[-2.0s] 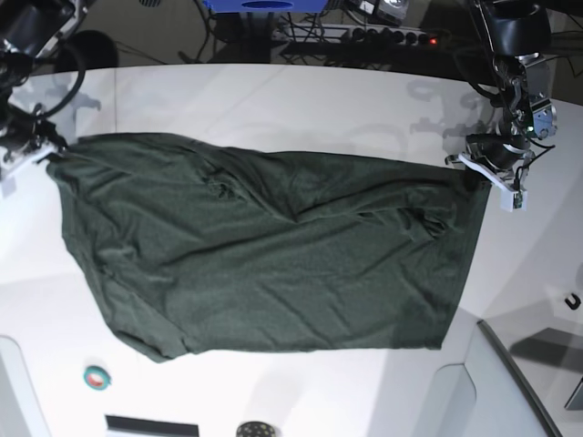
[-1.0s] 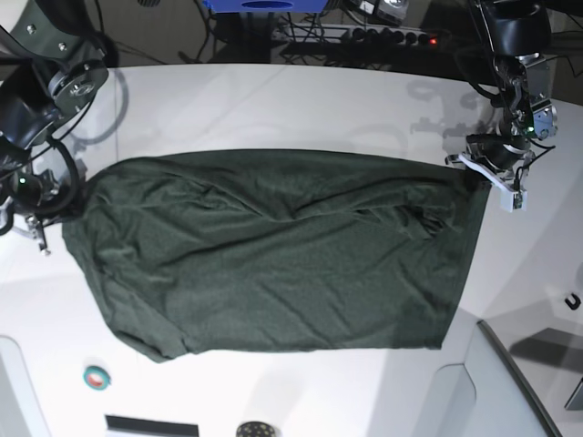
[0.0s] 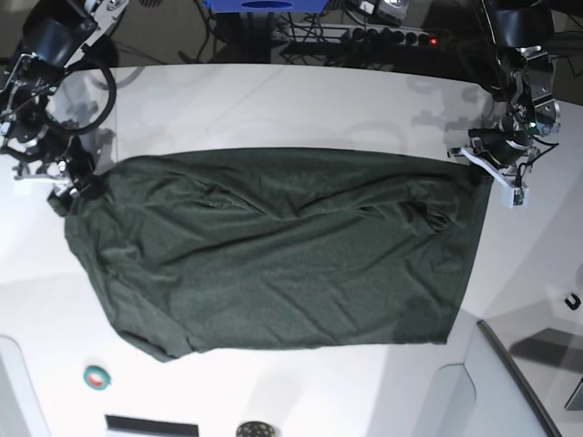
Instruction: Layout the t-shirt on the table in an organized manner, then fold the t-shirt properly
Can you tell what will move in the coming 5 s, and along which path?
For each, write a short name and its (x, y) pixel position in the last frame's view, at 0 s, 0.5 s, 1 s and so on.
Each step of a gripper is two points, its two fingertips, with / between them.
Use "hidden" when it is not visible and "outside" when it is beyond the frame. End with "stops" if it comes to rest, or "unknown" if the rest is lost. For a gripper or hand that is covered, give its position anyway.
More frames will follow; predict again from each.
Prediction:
dark green t-shirt: (271, 249) (271, 249) (271, 249) (271, 249) (271, 249) (271, 249) (271, 248) (274, 243) (292, 229) (300, 223) (300, 223)
robot's left gripper: (473, 181)/(473, 181) (474, 181)/(474, 181) (526, 183)/(510, 186) (493, 144)/(468, 151) (493, 161)/(474, 175) (487, 180)/(468, 193) (474, 182)/(470, 185) (477, 177)/(476, 178) (513, 171)/(512, 172) (510, 160)/(509, 160) (510, 164)/(509, 164)
robot's right gripper: (98, 195)/(90, 174) (107, 186)/(105, 181) (113, 180)/(112, 178) (114, 179)/(113, 178) (109, 179)/(108, 177) (109, 179)/(108, 177) (109, 179)/(108, 177) (100, 184)/(99, 182) (93, 188)/(92, 186) (105, 142)/(95, 126) (127, 154)/(121, 138)

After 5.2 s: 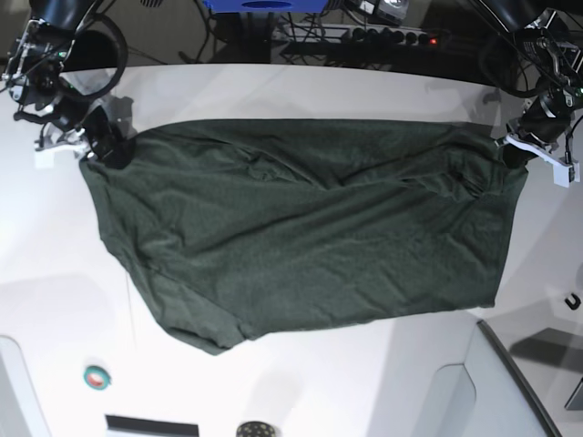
dark green t-shirt: (300, 223) (301, 228) (303, 232) (306, 222) (312, 203) (312, 200) (313, 197) (313, 197) (313, 197) (313, 197) (298, 202)
robot's left gripper: (510, 164)/(509, 164) (510, 164)/(509, 164) (512, 185)/(511, 185) (539, 209)/(538, 209) (527, 126)/(526, 126) (520, 110)/(519, 110) (540, 106)/(510, 108) (550, 131)/(544, 131) (504, 140)/(503, 140) (498, 167)/(498, 167) (475, 195)/(475, 195)
robot's right gripper: (126, 160)/(121, 145) (124, 147)/(124, 146) (114, 173)/(114, 172) (97, 235)/(96, 234) (108, 162)/(107, 161) (114, 145)/(114, 144) (117, 148)/(110, 134) (60, 167)/(50, 154) (133, 203)/(132, 203) (126, 225)/(125, 225) (87, 219)/(87, 219)

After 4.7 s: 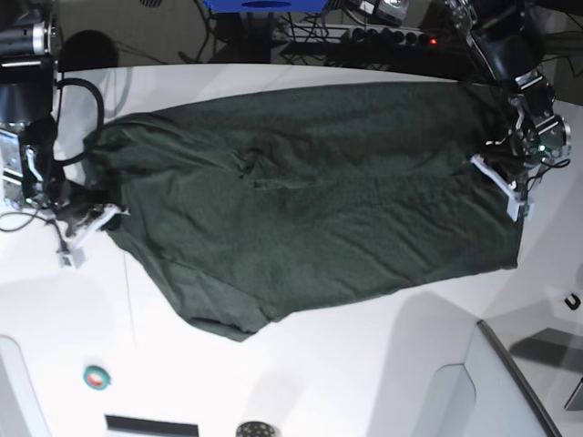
dark green t-shirt: (312, 198) (288, 205) (286, 205) (286, 205) (286, 205) (286, 205) (286, 205) (286, 205) (286, 205) (287, 204) (295, 201)
robot's left gripper: (486, 177)/(486, 177) (469, 205)/(469, 205) (494, 213)/(494, 213) (490, 158)/(490, 158) (484, 142)/(484, 142) (542, 151)/(542, 151) (548, 140)/(547, 140) (548, 139)/(548, 139) (541, 132)/(541, 132) stops
robot's right gripper: (120, 225)/(119, 225) (81, 216)/(81, 216) (76, 226)/(76, 226) (87, 182)/(86, 182) (85, 172)/(85, 172) (80, 283)/(58, 277) (117, 276)/(88, 271) (119, 271)/(95, 268) (139, 273)/(118, 271) (128, 272)/(127, 272) (151, 237)/(150, 238)

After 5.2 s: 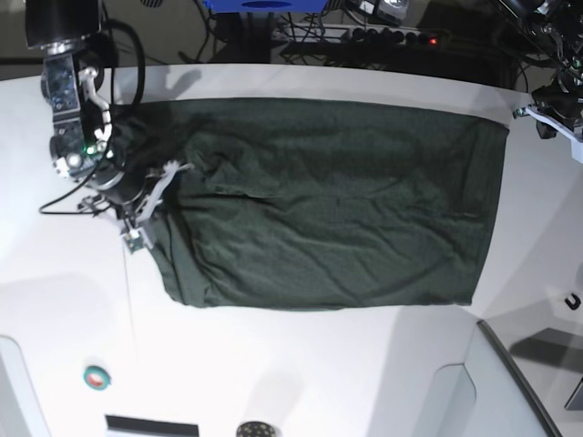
dark green t-shirt: (300, 199) (302, 198) (302, 198) (301, 198) (300, 199) (305, 194) (309, 189) (309, 189) (307, 192) (305, 196) (304, 198)
robot's left gripper: (542, 135)/(542, 135) (541, 134)/(541, 134) (495, 166)/(495, 166) (497, 147)/(497, 147) (504, 142)/(504, 142) (505, 143)/(505, 143) (506, 144)/(506, 144) (510, 153)/(509, 153) stops
robot's right gripper: (171, 217)/(170, 217) (165, 246)/(142, 253) (179, 284)/(158, 284) (174, 272)/(173, 272) (167, 308)/(166, 309) (245, 240)/(243, 241) (282, 185)/(260, 199) (226, 262)/(204, 261) (215, 261)/(213, 261) (197, 313)/(196, 313) (193, 357)/(191, 357)

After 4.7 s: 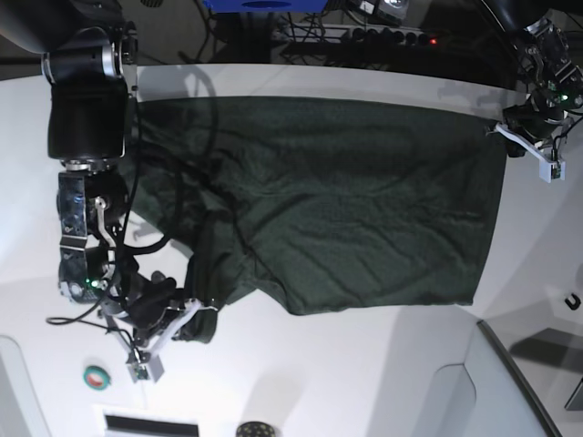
robot's left gripper: (511, 153)/(510, 153) (511, 153)/(510, 153) (511, 155)/(510, 155) (510, 146)/(510, 146) (510, 146)/(510, 146) (512, 147)/(512, 147) (515, 148)/(515, 149) (550, 139)/(550, 139) (549, 138)/(549, 138) (547, 130)/(547, 130) (547, 125)/(547, 125)
robot's right gripper: (194, 336)/(193, 336) (215, 323)/(214, 324) (233, 239)/(215, 246) (210, 302)/(193, 304) (200, 282)/(198, 282) (205, 325)/(204, 325) (231, 350)/(229, 351) (335, 218)/(333, 219) (332, 199)/(313, 213) (262, 251)/(241, 253) (270, 235)/(250, 234)

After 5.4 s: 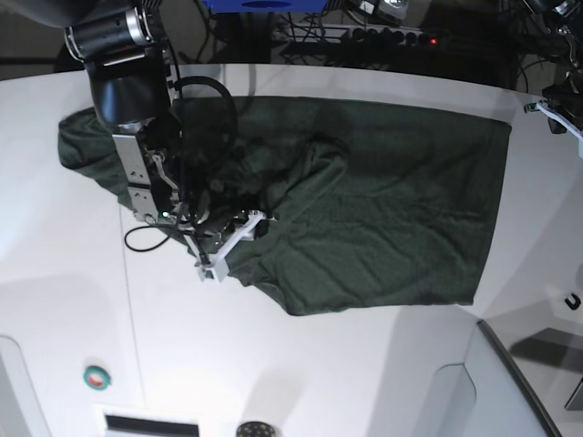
robot's left gripper: (554, 129)/(554, 129) (554, 128)/(554, 128) (553, 122)/(553, 122) (554, 123)/(553, 123) (554, 123)/(554, 123) (564, 126)/(564, 126) outside outside outside outside outside
robot's right gripper: (267, 233)/(248, 232) (274, 241)/(262, 241) (283, 240)/(260, 238) (277, 230)/(265, 229) (275, 264)/(273, 264) (410, 245)/(409, 246) (470, 189)/(469, 191) (466, 188)/(465, 189) (455, 171)/(435, 190) (327, 197)/(308, 198) (285, 220)/(267, 216)

